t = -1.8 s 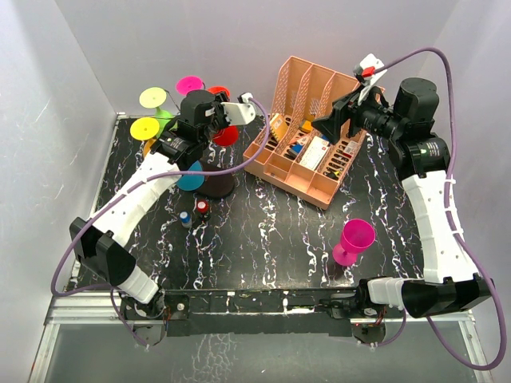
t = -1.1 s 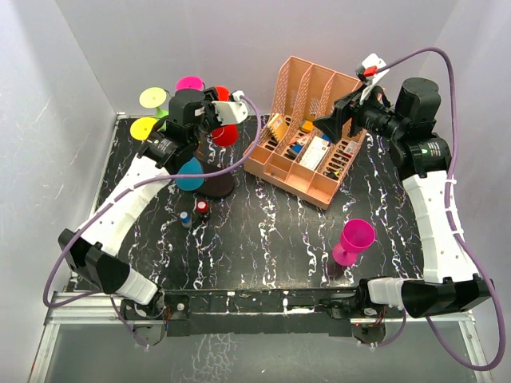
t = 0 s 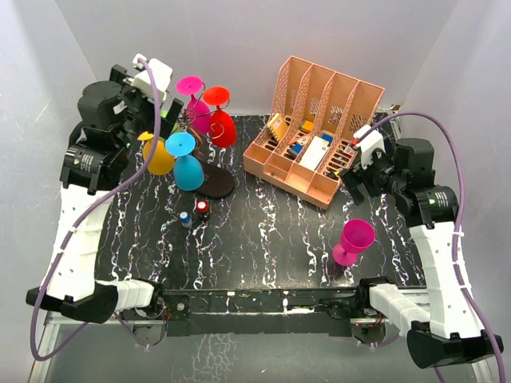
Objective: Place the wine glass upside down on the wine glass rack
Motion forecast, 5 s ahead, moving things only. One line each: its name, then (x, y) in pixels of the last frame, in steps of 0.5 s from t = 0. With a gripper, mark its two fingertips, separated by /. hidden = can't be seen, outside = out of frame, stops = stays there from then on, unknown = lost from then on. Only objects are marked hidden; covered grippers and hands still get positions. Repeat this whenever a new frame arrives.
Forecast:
magenta wine glass: (354, 241) (354, 241) (352, 238) (341, 220) (321, 182) (312, 160) (304, 138) (305, 122) (305, 117) stops
robot's left gripper: (136, 88)/(173, 109) (114, 91)/(155, 109) (120, 93)/(159, 111) (131, 89)/(168, 107) (122, 95)/(161, 109) (131, 102)/(166, 114) (164, 107)/(188, 115) (208, 96)/(228, 105) (237, 105)/(257, 111) (257, 114)/(275, 119) (262, 111)/(275, 115)
robot's right gripper: (346, 186)/(371, 166) (356, 217)/(378, 201) (360, 232)/(373, 223) (358, 221)/(359, 220) (332, 168)/(333, 166) (325, 115)/(327, 115) (319, 126)/(320, 126) (325, 122)/(326, 122) (324, 114)/(325, 114) stops

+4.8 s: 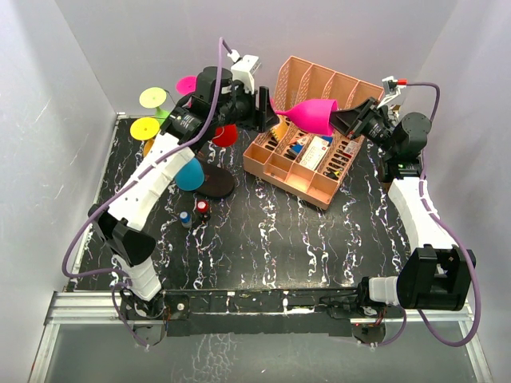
magenta wine glass: (304, 116) (303, 118) (301, 120) (293, 118) (279, 113) (265, 109) (262, 122) (260, 135) (246, 144) (234, 148) (229, 147)
robot's left gripper: (263, 115)/(278, 119) (263, 111)/(271, 113) (262, 111)/(270, 113) (265, 114)/(267, 115) (257, 110)/(258, 111) (227, 92)/(228, 93) (225, 91)/(226, 93) (240, 101)/(241, 102) (231, 112)/(232, 114) (220, 113)/(221, 114) (213, 113)/(214, 114)
robot's right gripper: (324, 113)/(325, 113) (321, 115)/(322, 115) (321, 117)/(322, 117) (322, 116)/(322, 116) (317, 125)/(327, 119) (322, 124)/(335, 115) (328, 124)/(343, 117) (327, 128)/(342, 122) stops

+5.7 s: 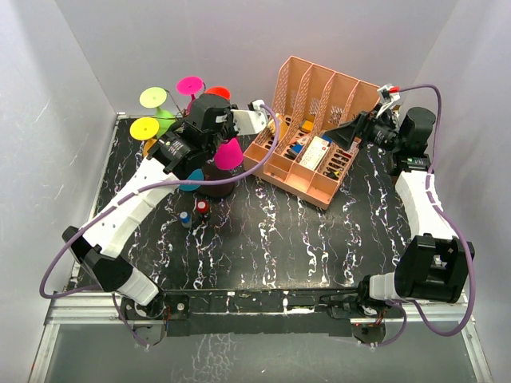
magenta wine glass: (226, 148) (225, 148) (222, 149) (220, 152) (219, 154) (219, 156) (222, 156) (225, 156) (230, 156) (227, 154) (223, 150)
robot's left gripper: (213, 113)/(214, 115) (212, 113)/(212, 114) (210, 114)/(210, 115) (208, 119)/(209, 120) (207, 122)/(208, 123) (210, 123)/(210, 125) (214, 126)/(214, 127) (219, 123)/(219, 124) (222, 121)/(223, 123) (224, 121)/(225, 126) (225, 121)/(229, 129)

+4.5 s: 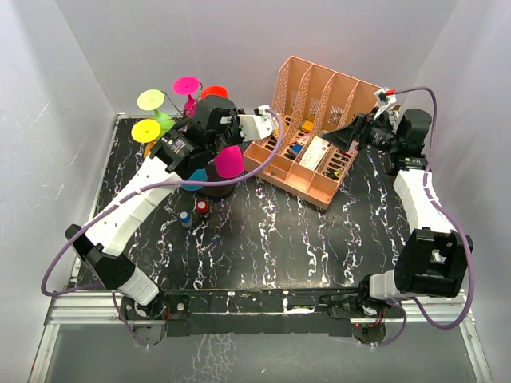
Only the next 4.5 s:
magenta wine glass: (227, 154) (223, 150) (222, 149) (221, 147) stops
robot's left gripper: (224, 121)/(225, 126) (225, 121)/(229, 129) (225, 117)/(234, 134) (220, 109)/(240, 139) (146, 86)/(184, 99) (100, 116)/(140, 115) (93, 129)/(133, 126) (100, 148)/(139, 148) (101, 153)/(139, 152) (93, 147)/(132, 143)
robot's right gripper: (325, 134)/(339, 129) (325, 134)/(339, 129) (325, 134)/(339, 129) (327, 133)/(344, 127) (355, 123)/(383, 113) (359, 116)/(390, 107) (358, 115)/(390, 103) (355, 124)/(386, 114) (361, 124)/(393, 116) (369, 125)/(403, 118)

